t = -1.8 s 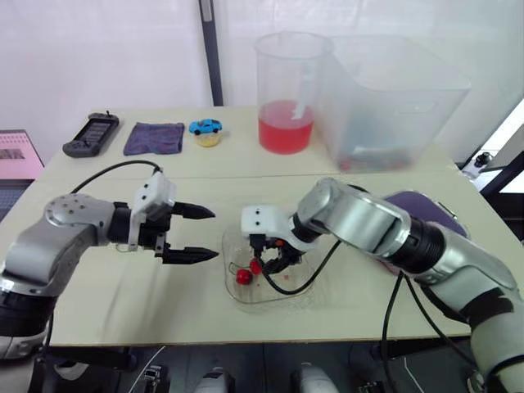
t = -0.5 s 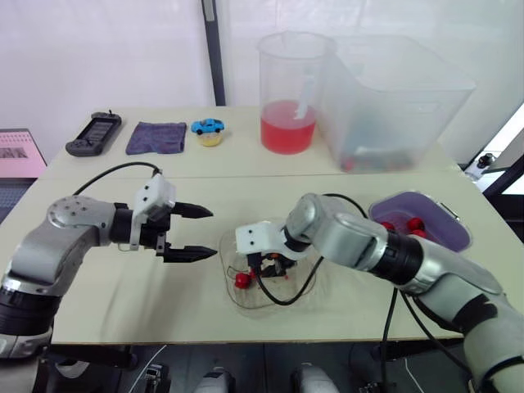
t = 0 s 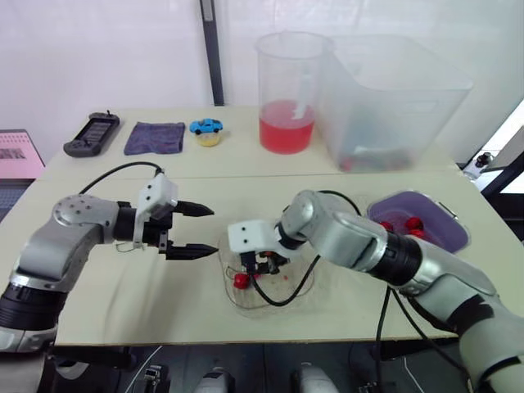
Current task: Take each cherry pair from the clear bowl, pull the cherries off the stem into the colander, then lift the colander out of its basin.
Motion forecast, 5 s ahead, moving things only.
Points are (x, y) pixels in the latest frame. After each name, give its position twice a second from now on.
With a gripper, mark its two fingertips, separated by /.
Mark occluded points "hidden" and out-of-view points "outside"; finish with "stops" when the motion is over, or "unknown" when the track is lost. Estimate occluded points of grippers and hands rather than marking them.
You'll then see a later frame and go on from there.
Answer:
red cherry: (255, 272) (255, 270) (261, 262) (274, 256) (274, 256) (275, 255) (281, 251) (286, 244) (281, 243) (277, 242) (276, 243)
red cherry: (242, 281) (242, 281) (250, 266) (263, 269) (262, 267) (263, 265) (271, 261) (275, 250) (269, 250) (264, 250) (263, 250)
green cherry stem: (235, 271) (235, 271) (247, 257) (261, 255) (261, 254) (263, 253) (270, 248) (275, 240) (271, 238) stops
clear square bowl: (266, 265) (266, 265) (267, 265) (267, 266) (268, 267) (269, 272) (269, 283) (272, 266) (275, 262) stops
right gripper: (250, 262)/(259, 270) (248, 261)/(257, 278) (252, 258)/(263, 271) (266, 253)/(276, 263) (265, 254)/(275, 264) (266, 254)/(276, 264) (272, 248)/(283, 259) (275, 240)/(286, 253) (267, 237)/(285, 260) (261, 235)/(282, 267) (262, 237)/(274, 271)

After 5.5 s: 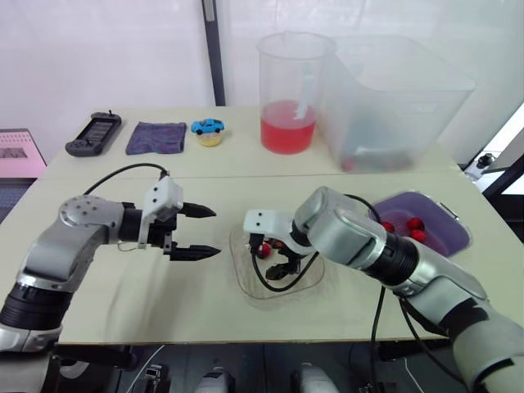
red cherry: (276, 243) (274, 242) (273, 240) (271, 240) (268, 243) (275, 254) (272, 249) (271, 241) (276, 264) (281, 276) (274, 277)
red cherry: (263, 250) (265, 251) (267, 253) (268, 255) (265, 258) (268, 263) (265, 233) (260, 227) (262, 252) (262, 269) (256, 269)
green cherry stem: (268, 237) (272, 240) (275, 243) (278, 246) (277, 250) (279, 257) (277, 232) (271, 219) (271, 242) (269, 257) (264, 259)
left gripper: (217, 214)/(221, 251) (217, 215)/(222, 252) (218, 215)/(222, 252) (218, 215)/(223, 252) (218, 213)/(223, 250) (219, 213)/(224, 250) (225, 198)/(231, 231) (225, 171)/(235, 195) (209, 197)/(219, 225) (204, 219)/(214, 253) (213, 218)/(222, 253)
right gripper: (263, 239)/(267, 276) (264, 237)/(266, 274) (265, 235)/(266, 272) (265, 234)/(264, 270) (263, 240)/(260, 270) (270, 248)/(267, 268) (268, 241)/(273, 256) (265, 235)/(270, 245) (271, 258)/(278, 268) (269, 273)/(292, 281) (261, 243)/(294, 266)

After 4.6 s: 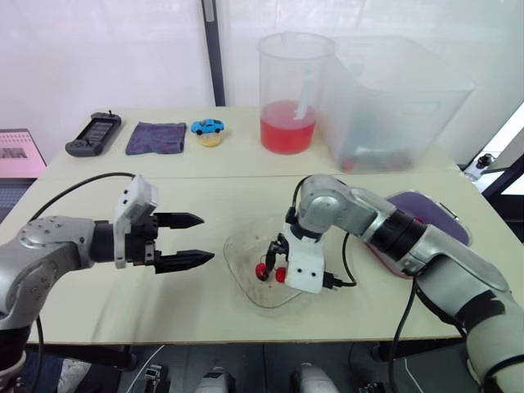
red cherry: (282, 275) (274, 277) (273, 276) (274, 274) (276, 273) (275, 241) (278, 173) (278, 174) (276, 166) stops
red cherry: (262, 271) (256, 269) (256, 269) (258, 269) (258, 270) (257, 237) (259, 170) (258, 184) stops
green cherry stem: (269, 258) (264, 259) (263, 259) (265, 259) (265, 259) (263, 224) (261, 153) (257, 166) (255, 160) stops
left gripper: (205, 221)/(215, 255) (215, 218)/(222, 253) (217, 218)/(222, 253) (214, 219)/(218, 253) (214, 218)/(219, 252) (216, 194)/(225, 225) (221, 147)/(238, 167) (238, 144)/(254, 158) (254, 149)/(268, 159) (260, 151)/(272, 157) (264, 150)/(271, 154)
right gripper: (267, 273)/(296, 281) (264, 238)/(288, 266) (271, 236)/(265, 273) (270, 256)/(264, 283) (275, 262)/(271, 281) (274, 234)/(272, 246) (274, 167)/(275, 180) (274, 167)/(277, 181) (272, 158)/(276, 174) stops

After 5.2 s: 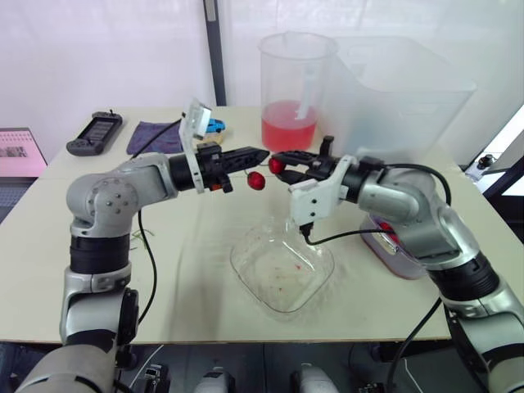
red cherry: (277, 165) (267, 194) (270, 206) (273, 215) (272, 215) (310, 221) (422, 203) (403, 227) (412, 228) stops
red cherry: (256, 181) (244, 200) (246, 210) (248, 219) (248, 219) (250, 215) (250, 205) (251, 197) (264, 200) (266, 196) (271, 197)
green cherry stem: (253, 165) (247, 187) (249, 197) (251, 205) (251, 205) (254, 204) (255, 192) (256, 185) (267, 187) (268, 183) (271, 181)
left gripper: (265, 151)/(269, 153) (260, 175)/(263, 179) (264, 187)/(266, 191) (267, 196)/(269, 201) (267, 196)/(269, 200) (268, 193)/(271, 196) (266, 179)/(269, 183) (267, 172)/(269, 175) (279, 172)/(282, 175) (281, 171)/(285, 174) (284, 169)/(287, 172)
right gripper: (272, 156)/(276, 174) (311, 156)/(300, 197) (283, 183)/(275, 216) (261, 203)/(255, 228) (262, 208)/(257, 224) (302, 217)/(299, 227) (416, 199)/(409, 209) (411, 194)/(393, 219) (276, 187)/(264, 217) (268, 188)/(258, 209) (265, 193)/(257, 206)

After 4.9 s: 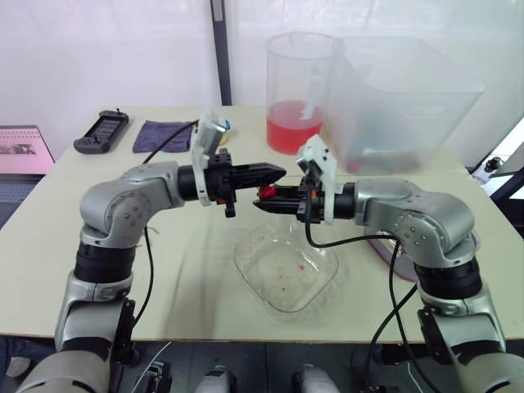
red cherry: (267, 193) (285, 212) (403, 202) (423, 218) (424, 225) stops
green cherry stem: (269, 180) (276, 183) (267, 184) (257, 187) (207, 215) (156, 243) (145, 246) stops
left gripper: (283, 170)/(287, 173) (287, 168)/(290, 171) (277, 170)/(280, 173) (266, 173)/(269, 176) (214, 202)/(218, 204) (158, 229)/(168, 231) (127, 211)/(155, 213) (186, 188)/(201, 208) (245, 185)/(250, 219) (254, 173)/(259, 208) (246, 163)/(256, 198)
right gripper: (261, 189)/(253, 203) (278, 210)/(273, 220) (397, 200)/(391, 212) (425, 216)/(410, 238) (363, 192)/(358, 226) (300, 163)/(308, 205) (303, 159)/(308, 199) (342, 176)/(343, 215) (395, 203)/(380, 235) (429, 216)/(403, 236) (419, 214)/(396, 232)

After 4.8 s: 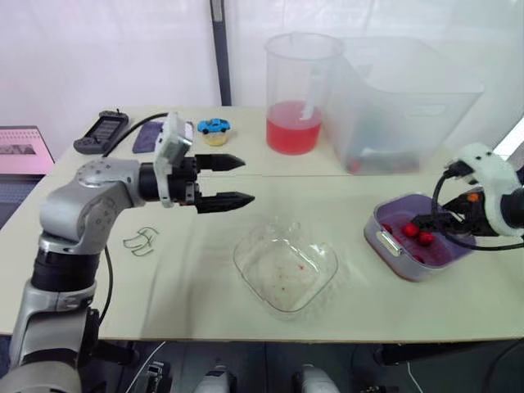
red cherry: (411, 230) (411, 230) (411, 230) (412, 227) (420, 218) (430, 197) (438, 190) (444, 201) (453, 206) (442, 193) (377, 164)
red cherry: (424, 226) (424, 226) (424, 226) (425, 223) (432, 212) (440, 192) (449, 187) (457, 198) (465, 202) (449, 183) (380, 149)
purple colander: (422, 235) (422, 235) (423, 235) (425, 233) (432, 225) (440, 207) (447, 196) (450, 203) (455, 205) (446, 188) (383, 163)
left gripper: (246, 163)/(255, 198) (246, 162)/(257, 197) (248, 168)/(258, 203) (257, 168)/(266, 203) (263, 168)/(272, 203) (267, 168)/(276, 203) (270, 166)/(278, 201) (270, 165)/(277, 199) (258, 174)/(265, 207) (231, 175)/(244, 206) (207, 192)/(226, 219)
right gripper: (436, 208)/(411, 221) (393, 223)/(373, 248) (392, 232)/(381, 248) (394, 238)/(388, 248) (405, 234)/(399, 243) (413, 217)/(408, 226) (416, 209)/(410, 217) (417, 210)/(410, 216) (423, 214)/(417, 219) (429, 214)/(423, 223) (380, 196)/(375, 205)

